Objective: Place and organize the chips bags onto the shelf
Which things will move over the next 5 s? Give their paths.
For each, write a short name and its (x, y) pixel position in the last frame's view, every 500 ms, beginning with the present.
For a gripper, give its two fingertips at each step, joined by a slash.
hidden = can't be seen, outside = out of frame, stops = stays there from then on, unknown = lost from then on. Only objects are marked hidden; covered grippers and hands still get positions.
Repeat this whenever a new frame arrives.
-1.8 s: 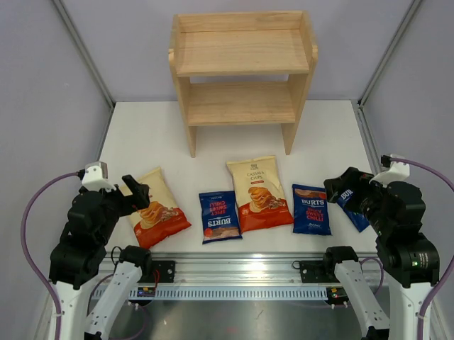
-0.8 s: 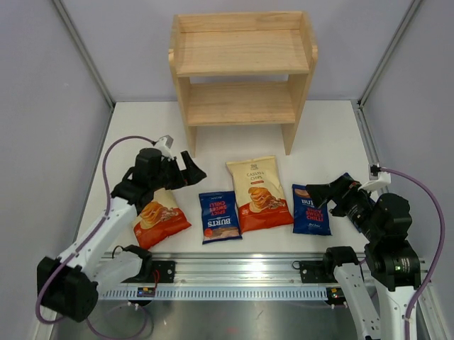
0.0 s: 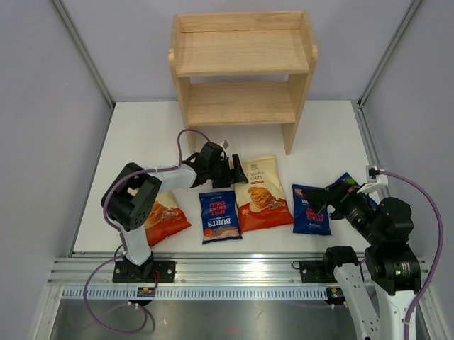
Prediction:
yellow and red cassava chips bag: (260, 193) (259, 192) (246, 175) (239, 158) (241, 146) (247, 151) (241, 156) (232, 161) (219, 160) (219, 152) (227, 148)
blue Burts sweet chilli chips bag: (219, 217) (219, 216) (209, 212) (204, 210) stops
left gripper: (247, 182)/(236, 155) (239, 182)/(235, 178) (231, 169)/(228, 167) (225, 154)/(223, 153) (225, 145)/(222, 143) (230, 149)/(226, 147) (231, 175)/(213, 163) (233, 194)/(213, 181) (232, 191)/(227, 189) (234, 177)/(230, 175) (231, 175)/(226, 173)
right gripper: (302, 191)/(315, 212) (299, 193)/(315, 215) (288, 195)/(304, 210) (276, 198)/(288, 201) (265, 201)/(269, 189) (257, 192)/(278, 179) (257, 193)/(270, 185) (257, 197)/(266, 188) (258, 198)/(272, 182) (250, 191)/(262, 182) (245, 186)/(254, 184)

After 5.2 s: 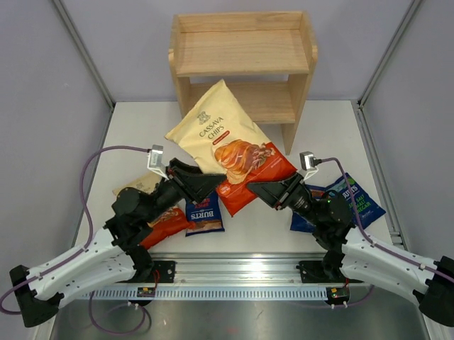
yellow and red cassava chips bag: (229, 147) (230, 160) (236, 171) (246, 151) (247, 121) (228, 96) (211, 92) (212, 95) stops
left gripper: (226, 176)/(220, 174) (210, 176)/(198, 172) (188, 175)/(181, 173) (161, 164)/(153, 163) (162, 177)/(137, 169) (154, 187)/(133, 183) (149, 188)/(125, 186) (148, 187)/(123, 186) (153, 187)/(134, 180) (164, 197)/(151, 168) (140, 193)/(117, 177)
right gripper: (246, 186)/(253, 183) (248, 196)/(253, 193) (252, 203)/(257, 200) (249, 176)/(254, 174) (243, 139)/(248, 138) (221, 109)/(226, 108) (204, 105)/(208, 107) (203, 106)/(212, 123) (208, 118)/(218, 133) (213, 141)/(233, 151) (244, 201)/(263, 208)

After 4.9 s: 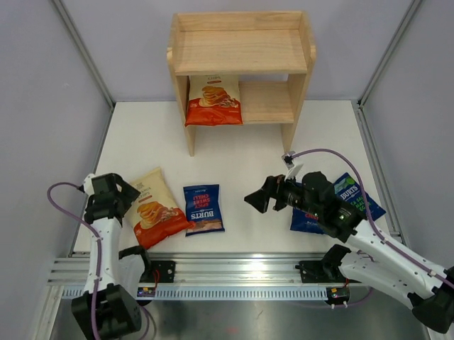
yellow and red cassava chips bag: (153, 208) (153, 208) (149, 205) (146, 193) (165, 174) (170, 172) (198, 184) (215, 200) (218, 195) (218, 171) (217, 152)
left gripper: (140, 193)/(118, 176) (138, 195)/(115, 183) (135, 199)/(127, 194) (133, 183)/(130, 180) (152, 159)/(148, 158) (157, 158)/(154, 156) (177, 185)/(166, 169) (195, 217)/(175, 168) (207, 202)/(198, 185) (211, 176)/(207, 174) (210, 160)/(206, 158)
right gripper: (245, 199)/(264, 210) (241, 211)/(255, 196) (241, 209)/(254, 196) (226, 203)/(242, 194) (207, 195)/(214, 186) (183, 192)/(201, 182) (209, 201)/(219, 193) (231, 214)/(238, 205) (243, 215)/(252, 194) (266, 205)/(277, 185) (251, 193)/(266, 181)

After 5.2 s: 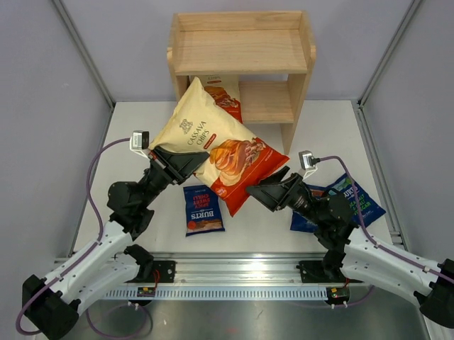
yellow and red cassava chips bag: (216, 145) (219, 147) (234, 149) (253, 132) (271, 103) (268, 90) (267, 93) stops
left gripper: (209, 154)/(206, 152) (211, 155)/(207, 153) (203, 157)/(198, 155) (190, 172)/(179, 167) (181, 194)/(159, 186) (171, 203)/(148, 192) (171, 206)/(149, 193) (169, 207)/(147, 194) (169, 207)/(147, 194) (171, 203)/(149, 191) (181, 194)/(157, 181)
right gripper: (246, 188)/(262, 180) (243, 181)/(253, 177) (249, 177)/(254, 176) (259, 153)/(264, 153) (269, 115)/(274, 115) (265, 101)/(269, 102) (263, 106)/(268, 107) (267, 109)/(270, 126) (270, 114)/(271, 123) (266, 111)/(269, 122) (267, 117)/(272, 138)

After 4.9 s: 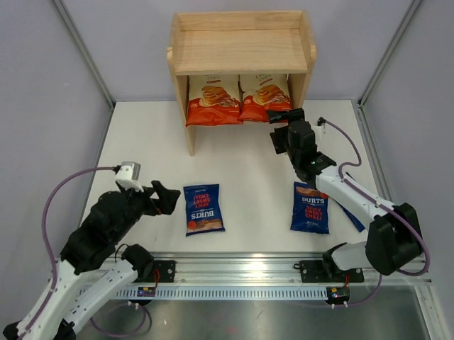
blue Burts sweet chilli chips bag: (204, 210) (204, 210) (204, 210) (204, 210) (205, 210) (210, 202) (219, 195) (211, 186) (201, 178) (220, 147) (242, 114)
left gripper: (179, 192)/(155, 181) (190, 204)/(176, 181) (194, 202)/(180, 177) (196, 198)/(183, 173) (195, 197)/(188, 188) (198, 189)/(194, 186) (205, 181)/(201, 179) (193, 175)/(190, 174) (178, 172)/(174, 170) (167, 172)/(162, 171) (156, 172)/(149, 172)
right gripper: (267, 112)/(271, 134) (260, 149)/(276, 164) (262, 183)/(275, 188) (263, 213)/(269, 204) (264, 214)/(270, 206) (258, 208)/(265, 203) (241, 212)/(246, 204) (224, 217)/(239, 200) (207, 209)/(229, 200) (223, 170)/(238, 165) (241, 131)/(248, 130)

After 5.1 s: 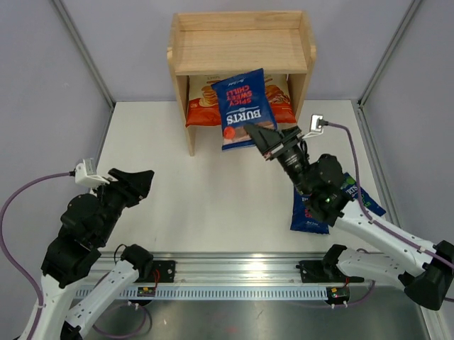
blue Burts sweet chilli chips bag: (245, 110) (261, 77) (273, 55) (277, 45) stops
blue Burts sweet chilli chips bag: (310, 208) (310, 208) (310, 208) (310, 208) (310, 208) (310, 208) (310, 208) (310, 208) (314, 209) (300, 209) (273, 207)
left gripper: (154, 172)/(147, 172) (159, 180)/(151, 179) (163, 188)/(156, 187) (164, 193)/(157, 191) (169, 196)/(154, 189) (190, 199)/(163, 180) (247, 202)/(228, 175) (298, 196)/(291, 168) (307, 198)/(302, 182) (292, 198)/(288, 191) (264, 198)/(260, 193)
right gripper: (244, 125)/(249, 125) (260, 90)/(264, 91) (271, 64)/(275, 67) (276, 50)/(278, 58) (282, 52)/(286, 72) (294, 83)/(303, 110) (304, 176)/(320, 195) (296, 218)/(317, 235) (298, 227)/(314, 230) (295, 226)/(310, 226) (289, 219)/(306, 231)

